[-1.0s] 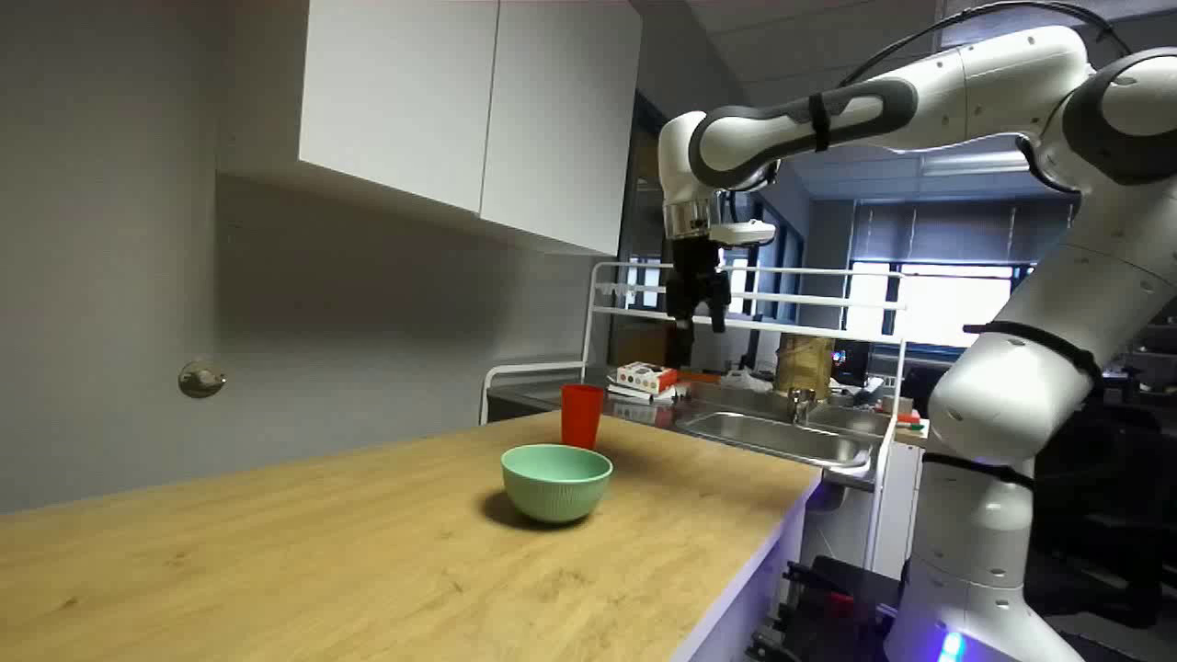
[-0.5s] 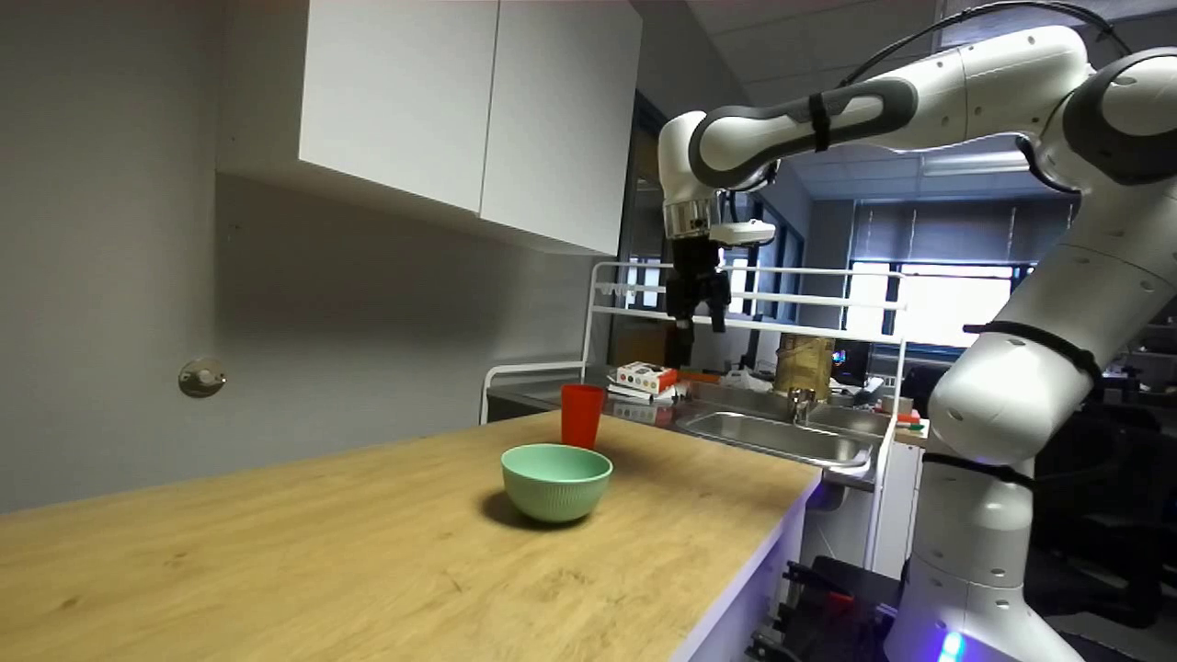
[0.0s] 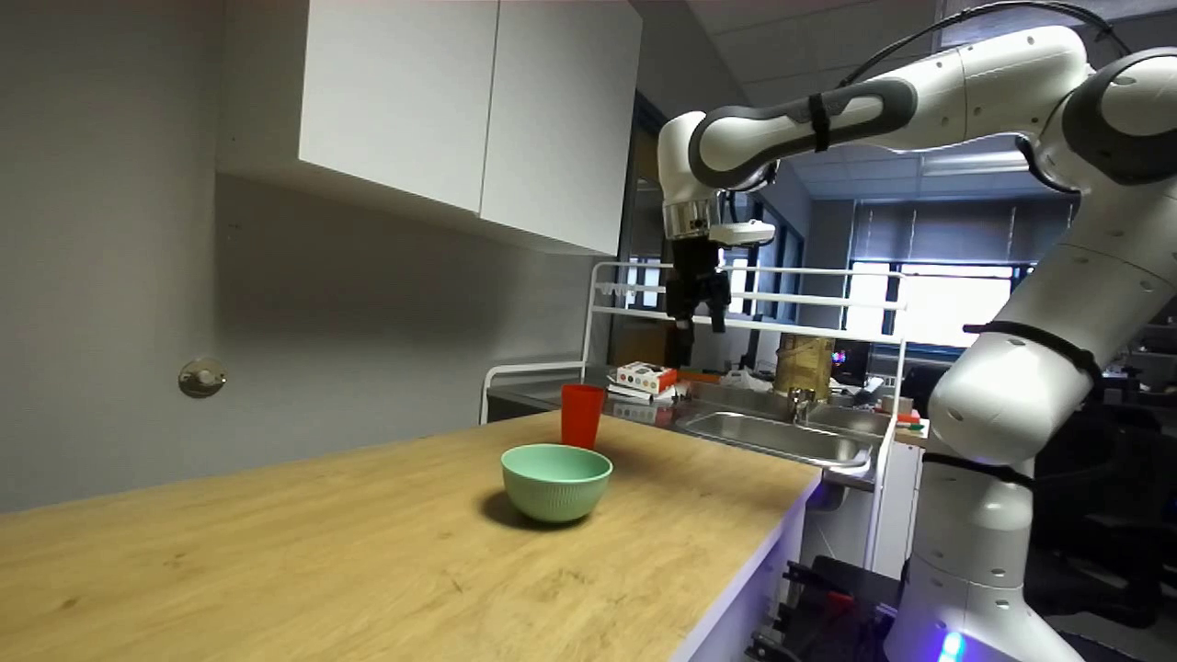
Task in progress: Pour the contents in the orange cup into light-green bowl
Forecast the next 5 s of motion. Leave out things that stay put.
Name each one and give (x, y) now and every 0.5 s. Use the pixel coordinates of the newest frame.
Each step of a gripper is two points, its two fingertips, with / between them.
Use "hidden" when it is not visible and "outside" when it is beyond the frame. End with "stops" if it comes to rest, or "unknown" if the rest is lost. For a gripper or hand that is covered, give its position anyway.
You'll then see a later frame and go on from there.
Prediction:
orange cup: (581, 416) (581, 416) (581, 416) (581, 416) (581, 416) (582, 416) (583, 416) (585, 417) (584, 408) (575, 372) (566, 371)
gripper: (716, 331)/(688, 341) (711, 332)/(682, 342) (683, 326)/(651, 332) (651, 334)/(617, 336) (630, 354)/(596, 354) (630, 381)/(596, 381) (621, 396)/(604, 397) (609, 398)/(608, 398) (606, 393)/(604, 393) (595, 347)/(594, 347) (584, 331)/(583, 331)

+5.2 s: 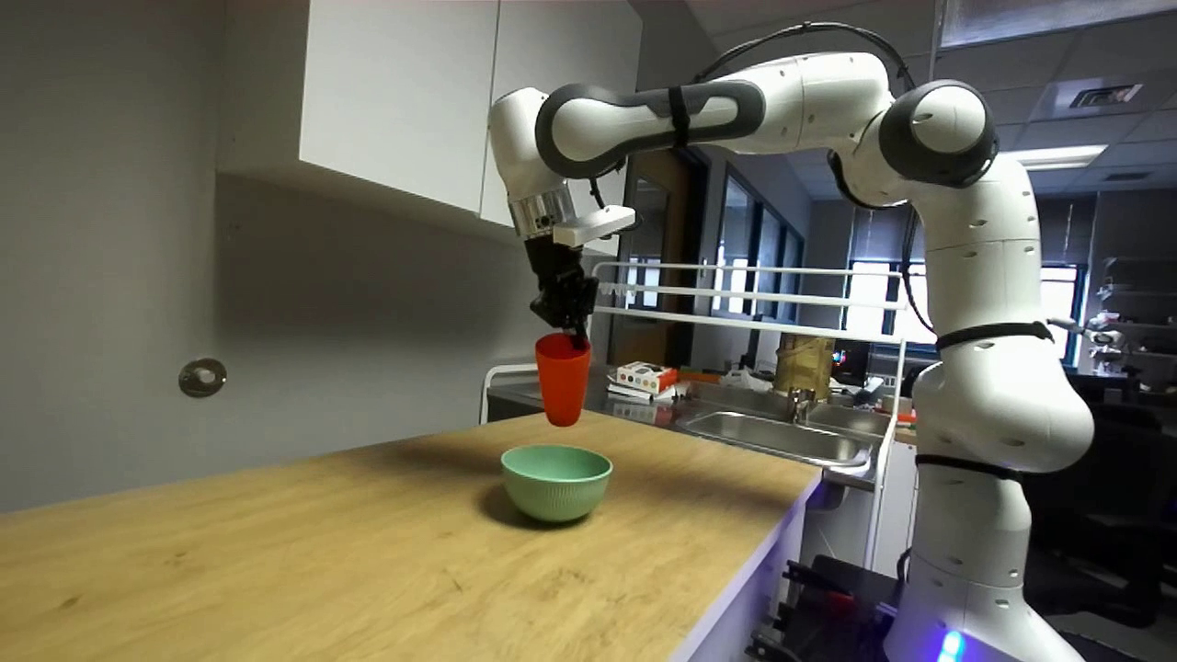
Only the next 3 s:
orange cup: (563, 377) (569, 412) (591, 411) (609, 384) (609, 370) (606, 363) (605, 359)
gripper: (581, 343)/(580, 344) (584, 383)/(583, 384) (608, 388)/(607, 389) (621, 356)/(619, 358) (611, 350)/(610, 352) (607, 344)/(605, 346) (604, 336)/(604, 337)

